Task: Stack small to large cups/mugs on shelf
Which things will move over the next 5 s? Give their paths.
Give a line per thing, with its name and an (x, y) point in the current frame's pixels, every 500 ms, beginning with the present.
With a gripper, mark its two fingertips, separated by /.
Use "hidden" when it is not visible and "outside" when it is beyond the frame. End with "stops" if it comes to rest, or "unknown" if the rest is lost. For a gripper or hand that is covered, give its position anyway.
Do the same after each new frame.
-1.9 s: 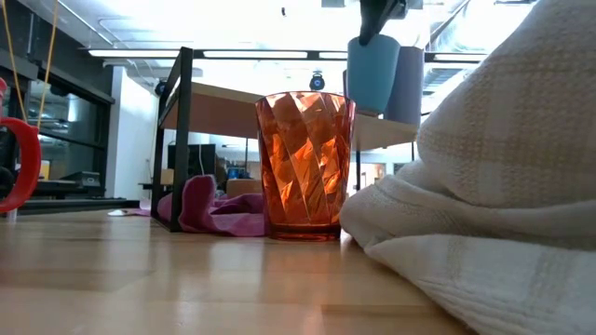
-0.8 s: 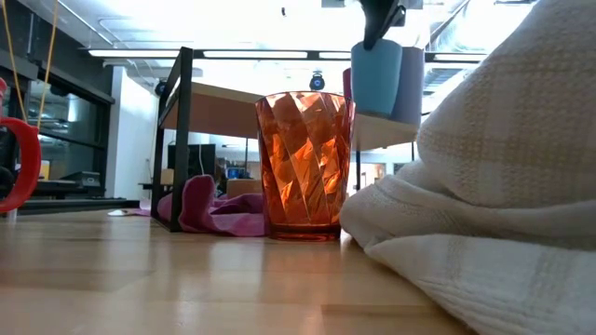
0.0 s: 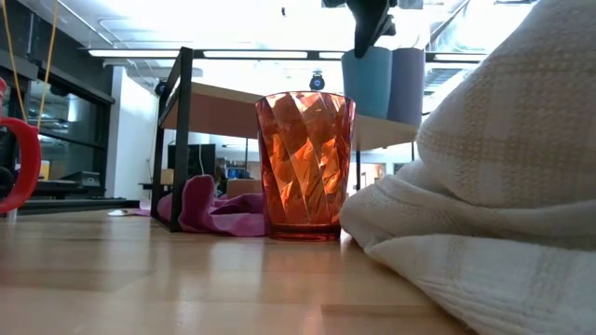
left gripper: outside outside outside outside outside outside outside outside outside (240, 1)/(237, 3) (253, 27)/(251, 29)
right gripper: (359, 58)/(362, 55) (359, 58)/(362, 55) (359, 58)/(362, 55) (359, 60)/(363, 57) (359, 62)/(364, 58) (354, 48)/(376, 39) (351, 33)/(393, 16) outside outside outside outside

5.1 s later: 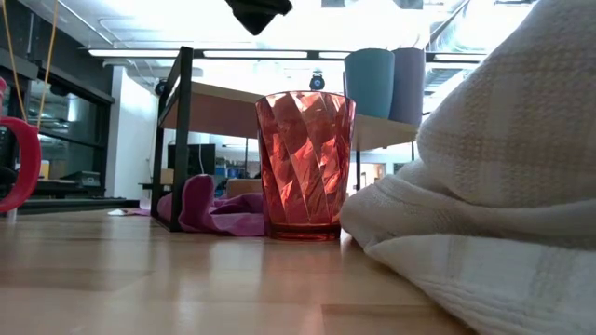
red translucent faceted cup: (304, 164) (304, 164) (304, 164) (303, 164) (299, 163) (296, 162) (300, 146) (315, 108) (331, 69) (326, 55) (308, 56)
left gripper: (256, 33)/(254, 34) (281, 47)/(256, 55) (280, 69)/(256, 69) (272, 85)/(253, 79) (269, 95)/(256, 89) (265, 105)/(259, 99) (266, 97)/(265, 92) (273, 61)/(275, 60) (281, 26)/(285, 27) (284, 14)/(288, 15) (283, 17)/(286, 16)

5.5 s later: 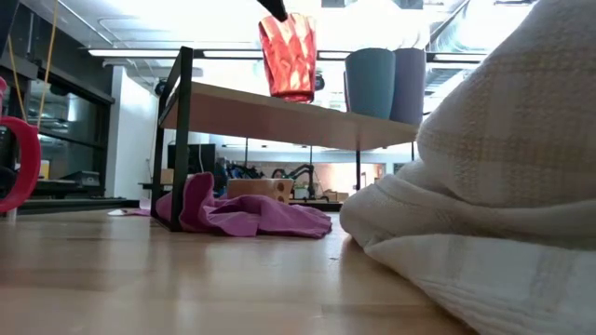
red translucent faceted cup: (290, 58) (292, 65) (296, 70) (301, 70) (303, 73) (303, 79) (303, 86) (304, 88) stops
left gripper: (283, 20)/(284, 18) (286, 33)/(287, 30) (290, 41)/(291, 39) (294, 42)/(295, 39) (295, 46)/(297, 43) (295, 54)/(297, 51) (295, 62)/(297, 59) (298, 62)/(299, 59) (303, 56)/(303, 54) (302, 51)/(301, 49) (278, 47)/(280, 45)

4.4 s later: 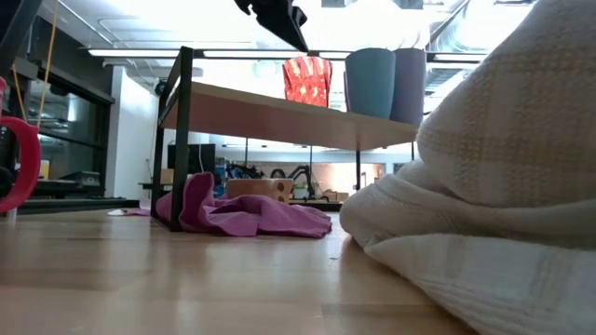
red translucent faceted cup: (307, 87) (307, 87) (307, 87) (309, 87) (317, 88) (322, 89) stops
left gripper: (306, 52)/(305, 50) (283, 48)/(284, 46) (273, 62)/(276, 59) (279, 71)/(282, 68) (289, 68)/(292, 66) (295, 74)/(298, 71) (288, 72)/(291, 70) outside outside outside outside

